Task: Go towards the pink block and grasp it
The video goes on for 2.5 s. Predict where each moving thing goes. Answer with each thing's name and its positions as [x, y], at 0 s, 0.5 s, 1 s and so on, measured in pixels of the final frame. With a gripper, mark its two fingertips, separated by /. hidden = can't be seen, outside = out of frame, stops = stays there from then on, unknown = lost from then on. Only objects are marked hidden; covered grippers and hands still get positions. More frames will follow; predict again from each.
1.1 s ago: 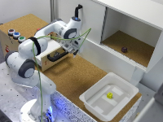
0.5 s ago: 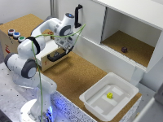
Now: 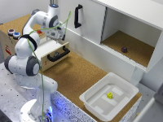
gripper: [58, 39]/[48, 36] [48, 32]/[38, 32] [45, 30]/[36, 30] [46, 28]/[36, 28] [45, 24]/[37, 26] [43, 25]/[36, 28]

